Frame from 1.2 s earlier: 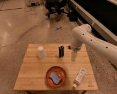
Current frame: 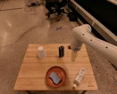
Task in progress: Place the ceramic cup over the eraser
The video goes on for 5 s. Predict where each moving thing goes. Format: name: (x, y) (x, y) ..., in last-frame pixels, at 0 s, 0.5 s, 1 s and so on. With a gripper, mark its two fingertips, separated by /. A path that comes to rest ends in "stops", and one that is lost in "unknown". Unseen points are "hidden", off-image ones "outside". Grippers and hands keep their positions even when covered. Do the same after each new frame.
robot's right gripper: (71, 49)/(73, 60) (71, 49)/(73, 60) (71, 49)/(73, 60) (68, 48)/(70, 60) (57, 47)/(60, 58) (51, 44)/(54, 54) (46, 42)/(49, 52) (42, 43)/(46, 52) (40, 45)/(44, 53) (39, 45)/(43, 53) (40, 48)/(42, 52)

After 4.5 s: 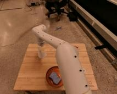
white ceramic cup: (41, 52) (41, 52) (41, 52) (41, 49) (44, 43) (51, 39) (57, 38) (62, 41) (62, 43) (62, 46) (62, 49)
robot's right gripper: (39, 45)/(43, 53) (40, 48)/(42, 52) (41, 49)/(41, 49) (41, 45)/(41, 46) (44, 40)/(44, 40) (51, 36)/(51, 37) (57, 36)/(57, 37) (62, 38)/(63, 39) (64, 41)/(64, 41) (63, 43)/(63, 43) (63, 45)/(63, 46)

